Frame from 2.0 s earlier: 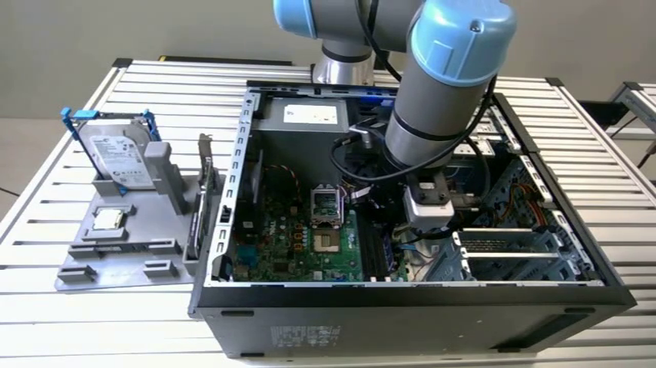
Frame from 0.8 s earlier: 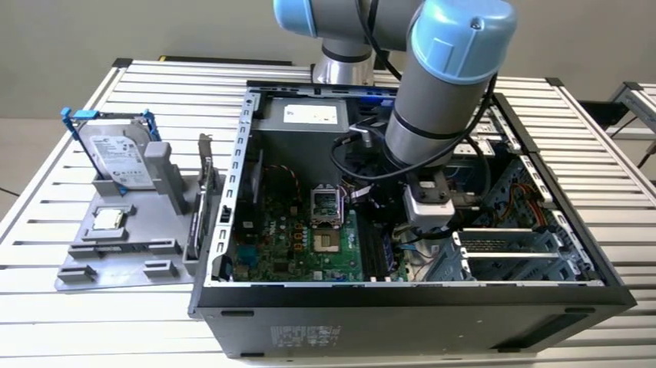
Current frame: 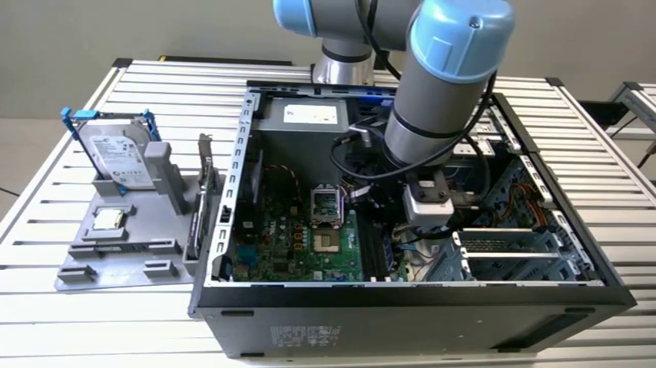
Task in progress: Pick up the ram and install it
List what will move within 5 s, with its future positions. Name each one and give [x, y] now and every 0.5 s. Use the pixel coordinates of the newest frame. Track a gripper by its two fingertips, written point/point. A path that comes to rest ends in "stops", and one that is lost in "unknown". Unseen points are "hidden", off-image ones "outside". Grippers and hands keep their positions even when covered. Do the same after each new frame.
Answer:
gripper: [384, 232]/[384, 232] [383, 232]/[383, 232] [382, 233]/[382, 233] [382, 233]/[382, 233] [382, 234]/[382, 234] [382, 234]/[382, 234] [356, 229]/[411, 230] [356, 229]/[411, 230] [356, 229]/[411, 230] [357, 227]/[412, 227] [357, 224]/[414, 224]

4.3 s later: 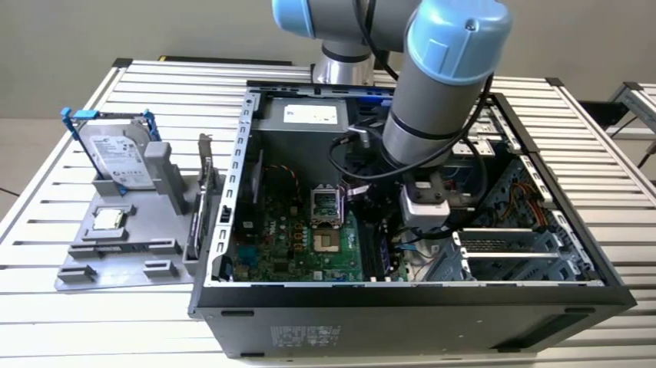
gripper: [356, 228]/[412, 228] [357, 225]/[413, 226] [358, 221]/[415, 222] [359, 217]/[417, 218] [359, 217]/[417, 218] [386, 222]/[386, 222] stops

